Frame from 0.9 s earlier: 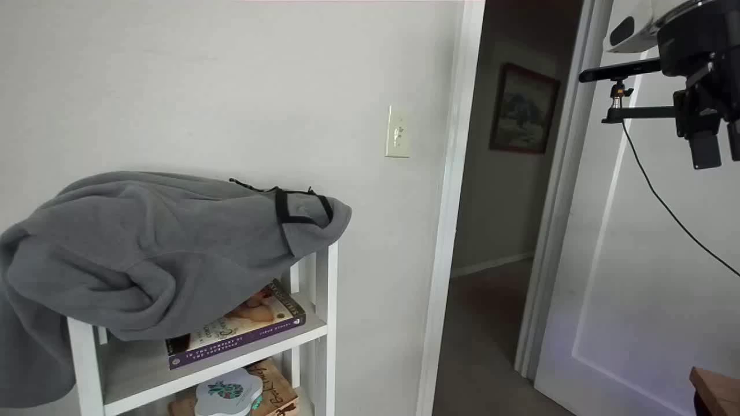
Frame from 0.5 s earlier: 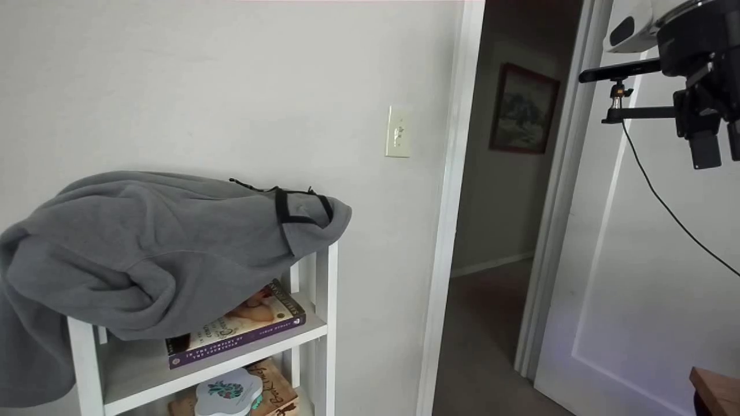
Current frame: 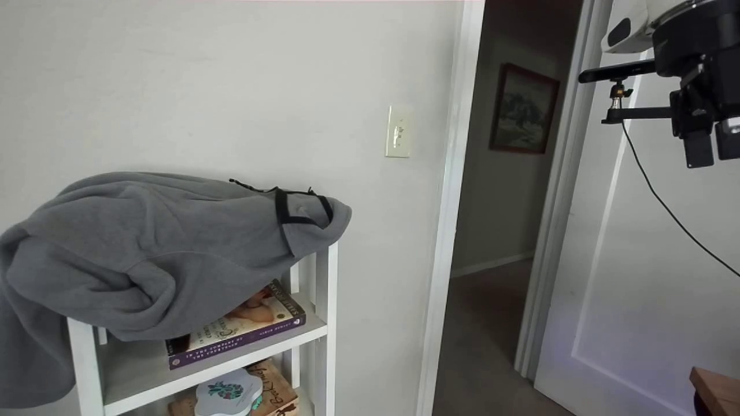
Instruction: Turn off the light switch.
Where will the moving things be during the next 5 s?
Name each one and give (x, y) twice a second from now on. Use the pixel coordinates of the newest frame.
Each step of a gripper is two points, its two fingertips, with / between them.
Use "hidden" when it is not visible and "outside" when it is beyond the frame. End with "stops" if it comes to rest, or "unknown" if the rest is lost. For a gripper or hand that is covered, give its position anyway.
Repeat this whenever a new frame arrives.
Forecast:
gripper: (703, 168)/(736, 161) (661, 153)/(669, 146) (619, 133)/(607, 129) (563, 112)/(537, 107) (517, 85)/(490, 80) (485, 83)/(458, 79) (483, 83)/(455, 78) (475, 92)/(448, 88) (454, 106)/(436, 104) (431, 110)/(428, 110) (419, 116)/(419, 116)

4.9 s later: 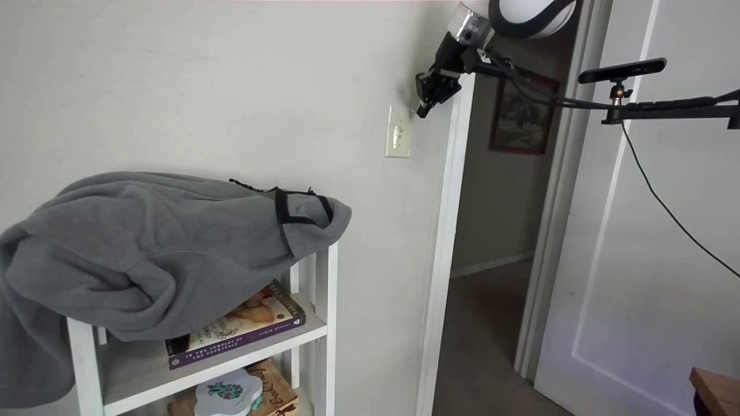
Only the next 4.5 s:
gripper: (420, 116)/(420, 116) (413, 120)/(413, 120) (406, 124)/(406, 124) (404, 126)/(404, 126) (403, 128)/(403, 128) (403, 137)/(402, 137) (409, 131)/(409, 131) (449, 107)/(449, 107) (478, 109)/(475, 108) (457, 118)/(449, 114)

